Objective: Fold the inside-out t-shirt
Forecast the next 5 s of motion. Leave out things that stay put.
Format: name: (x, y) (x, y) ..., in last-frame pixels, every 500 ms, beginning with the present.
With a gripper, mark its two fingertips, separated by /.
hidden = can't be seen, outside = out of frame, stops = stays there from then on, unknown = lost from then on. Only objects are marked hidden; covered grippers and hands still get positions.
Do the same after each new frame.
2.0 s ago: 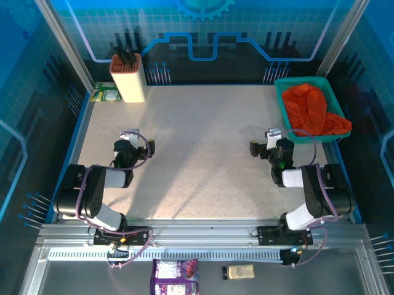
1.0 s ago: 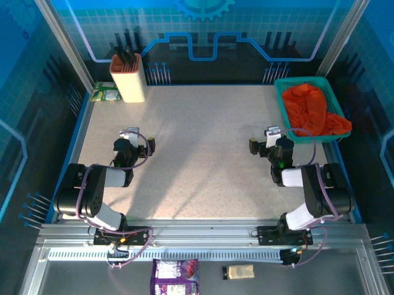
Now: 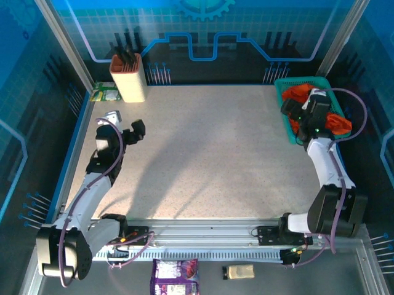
orange t-shirt: (311, 112) (311, 112) (311, 112) (310, 114) (311, 114) (305, 108) (285, 105) (223, 119) (177, 133) (189, 144) (191, 147)
robot's left gripper: (116, 127)/(138, 121) (127, 133)/(147, 126) (129, 134)/(149, 128) (132, 137)/(150, 129) (133, 135)/(151, 127) (132, 134)/(150, 126) (133, 136)/(151, 128) (133, 136)/(151, 128) (133, 136)/(151, 129) (155, 138)/(171, 133) (152, 166)/(166, 161)
robot's right gripper: (288, 103)/(308, 111) (298, 106)/(308, 116) (292, 104)/(301, 110) (293, 113)/(293, 113) (300, 93)/(301, 93) (300, 73)/(300, 73) (276, 57)/(277, 57) (198, 62)/(199, 62) (227, 107)/(230, 107) (226, 125)/(234, 125) (188, 132)/(199, 128)

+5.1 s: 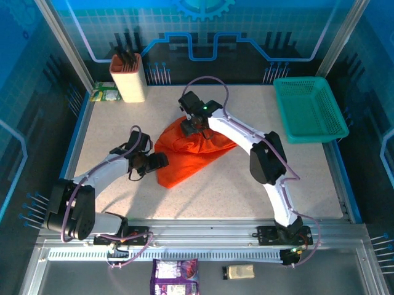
orange t-shirt: (191, 147) (191, 147) (193, 103) (200, 122) (204, 135) (207, 147) (205, 146) (201, 140) (201, 141) (202, 144) (202, 146)
robot's left gripper: (152, 169)/(166, 163) (160, 170)/(161, 169) (133, 96)/(133, 96) (136, 116)/(136, 116) (141, 90)/(141, 89) (147, 111)/(152, 108) (177, 126)/(182, 125) (165, 145)/(169, 143) (177, 172)/(182, 170) (181, 154)/(186, 153) (181, 149)/(185, 148)
robot's right gripper: (187, 131)/(198, 125) (200, 128)/(201, 128) (255, 61)/(255, 61) (271, 107)/(272, 107) (274, 58)/(275, 58) (239, 100)/(249, 100) (223, 162)/(240, 163) (225, 139)/(240, 142) (214, 117)/(227, 118) (221, 155)/(233, 154) (223, 173)/(232, 173)

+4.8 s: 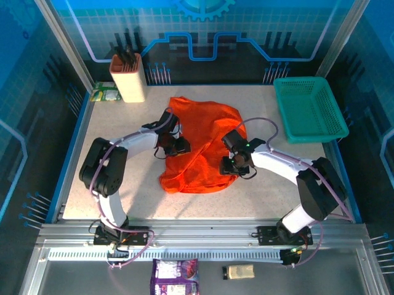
robot's left gripper: (184, 153)/(189, 151) (176, 150)/(181, 148) (172, 151)/(176, 149) (180, 146)/(186, 145) (187, 146)/(193, 144) (190, 147)/(196, 146) (207, 156)/(215, 158) (210, 161)/(222, 168) (201, 165)/(208, 169) (204, 164)/(205, 164) (213, 148)/(213, 148)
robot's right gripper: (223, 172)/(233, 172) (225, 174)/(232, 174) (236, 166)/(237, 167) (239, 157)/(244, 158) (237, 169)/(245, 170) (240, 171)/(241, 171) (233, 152)/(234, 152) (226, 141)/(227, 141) (222, 134)/(222, 134) (227, 129)/(227, 129) (231, 140)/(238, 141)

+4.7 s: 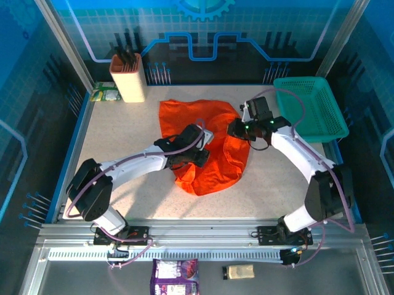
orange t-shirt: (206, 145) (206, 144) (206, 143) (208, 143) (213, 142) (217, 141) (217, 143) (217, 145) (214, 147) (209, 150) (213, 150)
robot's left gripper: (206, 156)/(206, 156) (212, 146)/(213, 146) (211, 144)/(211, 144) (210, 141)/(210, 141) (218, 133)/(219, 133) (225, 128)/(225, 128) (221, 135)/(221, 136) (220, 136)/(221, 136) (246, 128)/(246, 128) (244, 124)/(244, 124) (208, 117)/(209, 117)
robot's right gripper: (229, 131)/(232, 132) (227, 152)/(232, 153) (209, 175)/(210, 175) (209, 151)/(210, 151) (249, 134)/(251, 134) (231, 170)/(231, 170) (214, 167)/(214, 167) (209, 148)/(209, 147) (199, 140)/(200, 139) (191, 143)/(201, 140) (228, 150)/(238, 149)

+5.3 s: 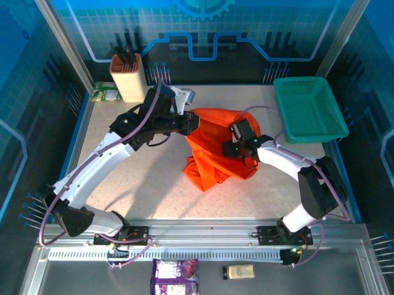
orange t-shirt: (219, 147) (214, 146) (208, 144) (201, 155) (197, 163) (199, 162) (207, 159) (204, 170) (204, 170) (207, 167) (246, 151)
robot's left gripper: (198, 120)/(199, 121) (186, 129)/(186, 129) (174, 142)/(174, 141) (168, 144)/(171, 143) (179, 134)/(187, 132) (206, 158)/(211, 158) (205, 155)/(205, 155) (192, 144)/(199, 143) (191, 160)/(197, 159) (194, 142)/(194, 142) (160, 119)/(160, 119)
robot's right gripper: (226, 150)/(237, 149) (216, 164)/(230, 161) (215, 142)/(216, 142) (207, 134)/(211, 133) (217, 146)/(228, 144) (229, 152)/(230, 152) (250, 130)/(251, 130) (227, 143)/(237, 142) (205, 172)/(213, 170) (221, 155)/(222, 155) (248, 138)/(248, 138)

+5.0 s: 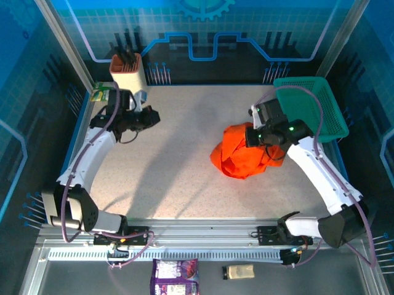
orange t-shirt: (246, 151) (236, 169) (226, 177) (219, 165) (215, 155) (214, 155) (214, 150) (214, 144) (211, 139) (207, 134) (203, 129)
robot's left gripper: (160, 118)/(160, 118) (190, 147)/(198, 146) (207, 171)/(217, 174) (183, 150)/(183, 150) (193, 146)/(200, 147) (191, 151)/(202, 154) (188, 149)/(197, 151) (186, 145)/(186, 145) (177, 143)/(183, 142) (190, 152)/(198, 152) (161, 114)/(161, 114)
robot's right gripper: (248, 137)/(248, 137) (221, 164)/(229, 162) (237, 182)/(247, 182) (241, 140)/(241, 140) (229, 147)/(238, 146) (205, 167)/(217, 168) (203, 170)/(209, 172) (223, 160)/(224, 160) (242, 150)/(250, 150) (217, 156)/(226, 154) (239, 119)/(240, 119)

